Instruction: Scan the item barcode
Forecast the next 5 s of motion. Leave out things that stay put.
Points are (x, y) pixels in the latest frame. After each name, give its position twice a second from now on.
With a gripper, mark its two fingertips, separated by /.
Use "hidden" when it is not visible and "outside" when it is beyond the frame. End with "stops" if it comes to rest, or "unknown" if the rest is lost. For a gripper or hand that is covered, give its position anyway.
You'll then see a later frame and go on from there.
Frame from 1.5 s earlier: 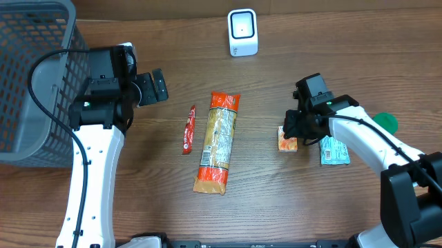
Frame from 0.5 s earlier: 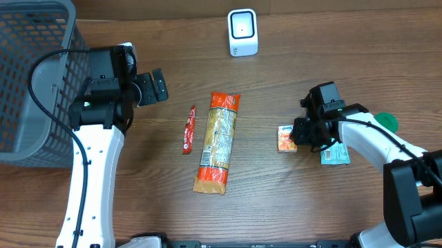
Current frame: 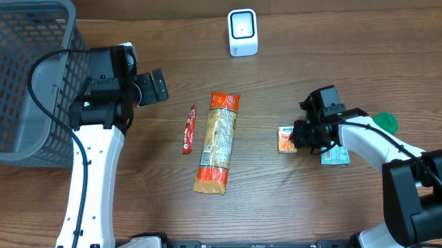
small orange box: (287, 139) (290, 117) (293, 95) (296, 77) hidden hidden (248, 11) (247, 14) (294, 45) (341, 75) (367, 98)
right gripper: (291, 136)/(291, 140) (295, 115)/(295, 119) (299, 94)/(299, 98) (297, 71)/(298, 75) (273, 41)/(273, 44) (249, 10)/(249, 14) (248, 11)/(248, 15) (247, 14)/(247, 18) (294, 41)/(295, 45) (342, 68)/(344, 72) (368, 89)/(371, 93)

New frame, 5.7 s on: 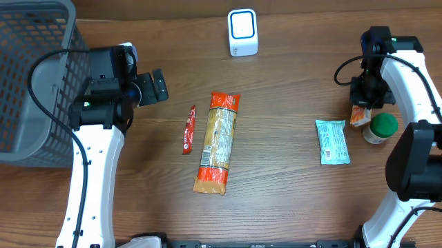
small orange box: (360, 114) (357, 120) hidden (358, 123) stops
teal packet: (333, 142) (333, 142) (333, 142) (310, 145) (294, 149) (284, 153) stops
right gripper: (360, 107)/(364, 110) (354, 110)/(365, 114) (342, 126)/(356, 131) (314, 135)/(322, 140) (300, 133)/(306, 139) (290, 134)/(294, 141) (282, 141)/(286, 147) (275, 147)/(278, 153) (274, 143)/(277, 150) (276, 136)/(278, 144) (277, 139)/(279, 146)

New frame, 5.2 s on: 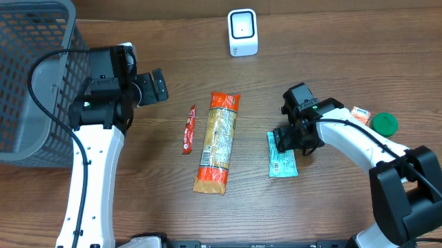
teal packet: (282, 154) (282, 154) (282, 154) (284, 154) (285, 154) (285, 154) (285, 154) (288, 156) (292, 156) stops
right gripper: (277, 141)/(280, 147) (277, 137)/(280, 145) (278, 137)/(280, 145) (281, 141)/(282, 149) (286, 138)/(287, 146) (288, 140)/(289, 147) (286, 141)/(288, 146) (293, 140)/(294, 145) (298, 141)/(299, 145) (299, 136)/(300, 140) (298, 134)/(300, 138)

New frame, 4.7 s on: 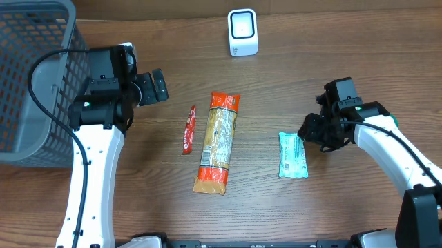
teal packet: (293, 155) (293, 155) (293, 155) (298, 155) (299, 155) (303, 143) (308, 139) (309, 141) (310, 136) (320, 111) (317, 91)
right gripper: (299, 132)/(300, 136) (298, 135)/(300, 139) (299, 140)/(301, 145) (300, 136)/(304, 141) (301, 140)/(303, 144) (306, 130)/(308, 134) (310, 126)/(312, 129) (311, 128)/(313, 132) (313, 122)/(315, 126) (323, 95)/(325, 99) (320, 74)/(323, 79)

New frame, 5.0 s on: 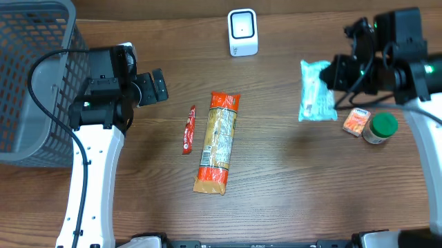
teal packet: (317, 91) (269, 40) (260, 19) (253, 8) (250, 13) (249, 15) (262, 3) (305, 68) (331, 115) (332, 135) (333, 147)
right gripper: (320, 74)/(323, 79) (264, 28)/(267, 31) (255, 15)/(258, 18) (249, 8)/(252, 11) (245, 10)/(249, 13) (244, 11)/(247, 14) (258, 4)/(262, 7) (302, 57)/(307, 60) (328, 97)/(333, 99) (324, 117)/(332, 118) (312, 127)/(324, 129)

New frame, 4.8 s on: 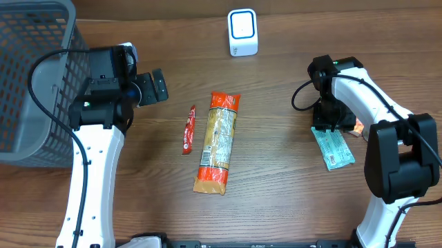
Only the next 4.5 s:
teal packet: (333, 147) (333, 147) (337, 146) (343, 144) stops
right gripper: (323, 129)/(331, 130) (296, 125)/(313, 127) (297, 138)/(314, 139) (295, 128)/(307, 132) (257, 108)/(264, 113) (221, 115)/(233, 118) (219, 112)/(231, 117) (217, 113)/(232, 117) (215, 123)/(239, 132) (220, 127)/(245, 140)

